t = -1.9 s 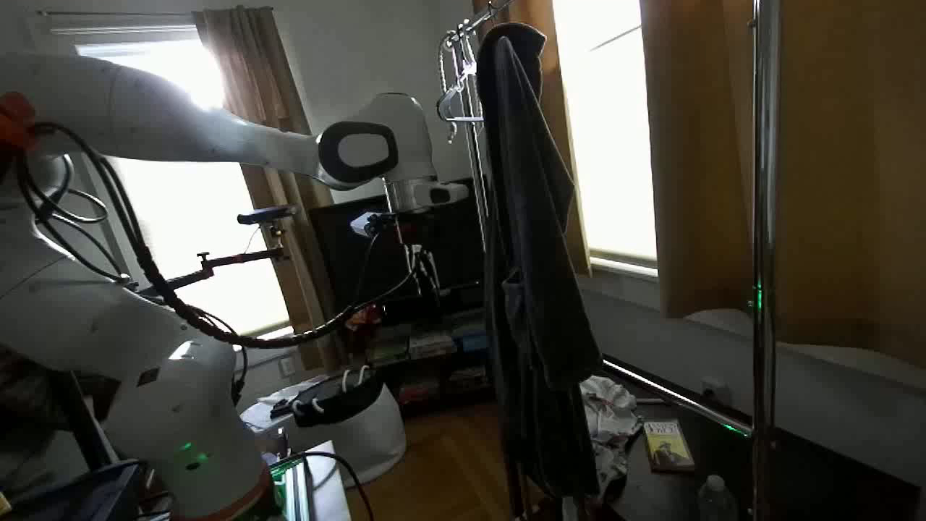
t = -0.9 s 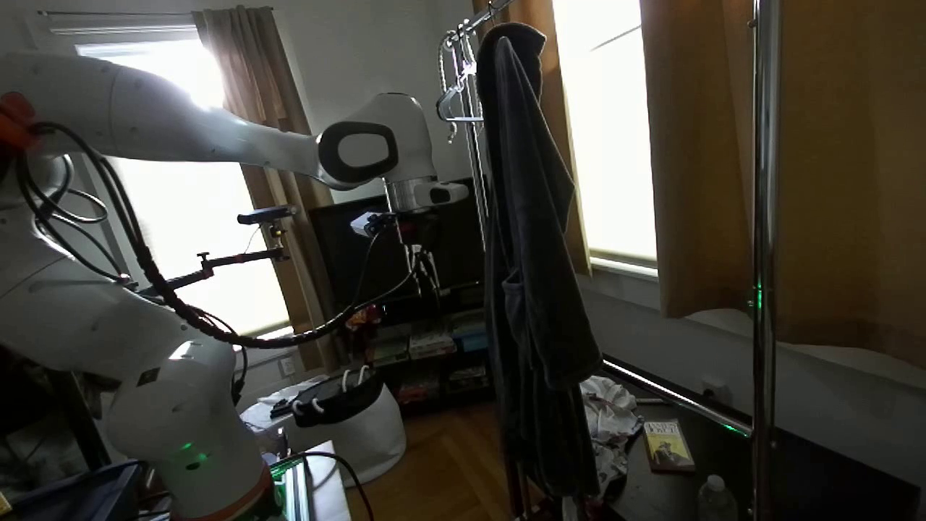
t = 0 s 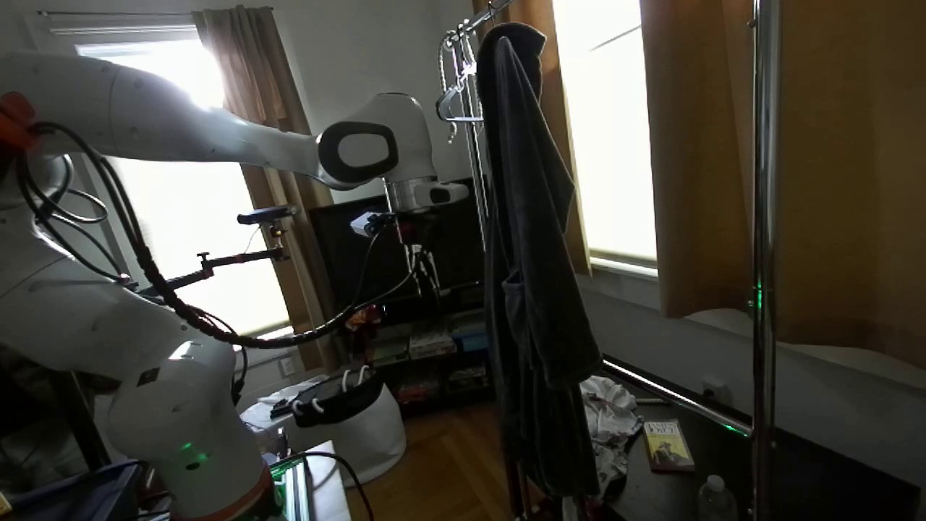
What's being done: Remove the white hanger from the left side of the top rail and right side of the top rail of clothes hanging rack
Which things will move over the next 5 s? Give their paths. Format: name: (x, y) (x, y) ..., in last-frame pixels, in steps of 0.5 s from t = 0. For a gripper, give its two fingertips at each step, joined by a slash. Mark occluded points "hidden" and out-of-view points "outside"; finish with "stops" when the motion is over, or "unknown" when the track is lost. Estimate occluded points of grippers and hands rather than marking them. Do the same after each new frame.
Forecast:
gripper: (446, 309)/(427, 299) (468, 258)/(444, 256) (445, 159)/(417, 172) (430, 109)/(403, 128) (433, 78)/(406, 99) (446, 74)/(417, 87) (456, 77)/(427, 89) (476, 80)/(447, 91) stops

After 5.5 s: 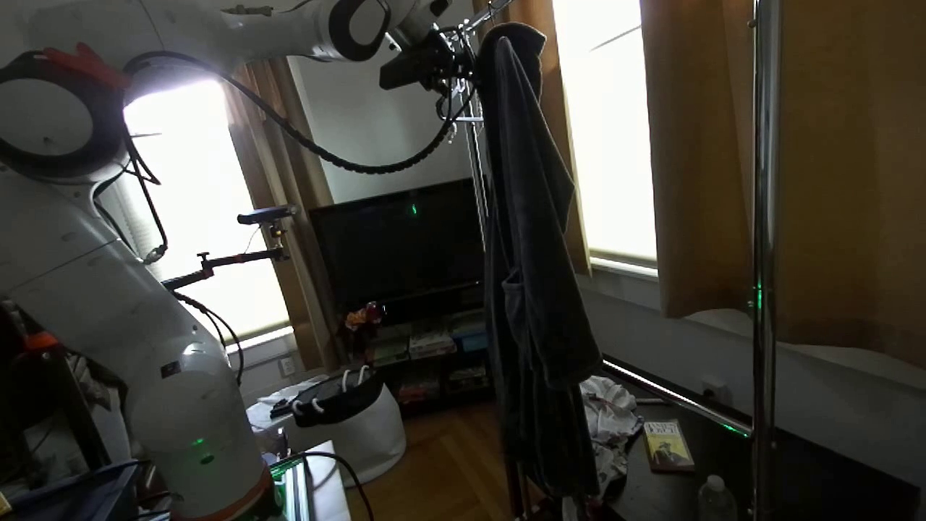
white plastic hanger: (470, 87) (464, 90) (459, 90) (468, 82) (470, 76) (452, 76) (441, 89) (430, 102) (421, 148) (416, 208) (409, 245)
gripper: (483, 92)/(453, 99) (463, 112)/(435, 119) (461, 107)/(433, 114) (471, 110)/(460, 113) (456, 92)/(455, 92) (437, 58)/(436, 58) (426, 45)/(426, 46) (407, 63)/(406, 64) (396, 140)/(395, 140) (384, 211)/(383, 211) (383, 227)/(382, 227)

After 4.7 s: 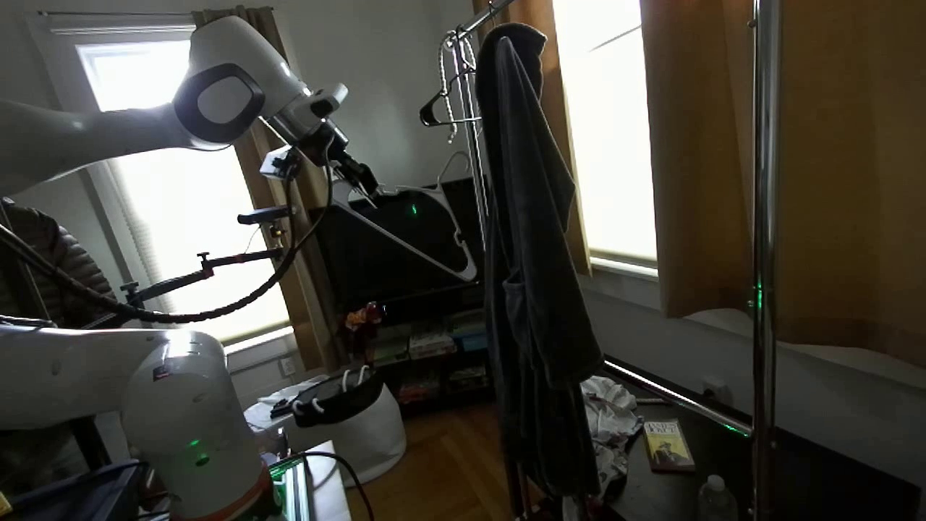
white plastic hanger: (414, 217) (406, 269) (424, 282) (441, 251) (478, 165) (505, 87) (547, 42) (587, 6) (612, 6) (637, 6) (662, 8)
gripper: (385, 207)/(384, 207) (374, 248)/(374, 248) (371, 257)/(372, 256) (382, 232)/(382, 232) (401, 145)/(401, 146) (421, 80)/(421, 81) outside outside outside outside outside

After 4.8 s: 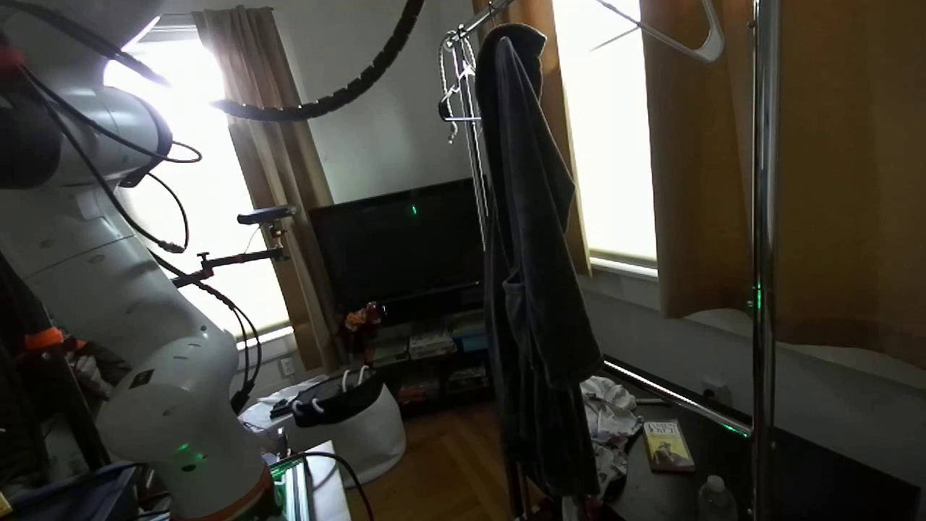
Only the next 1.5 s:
white plastic hanger: (653, 6) (677, 11) (729, 10) (728, 9)
gripper: outside outside outside (512, 3)/(482, 35)

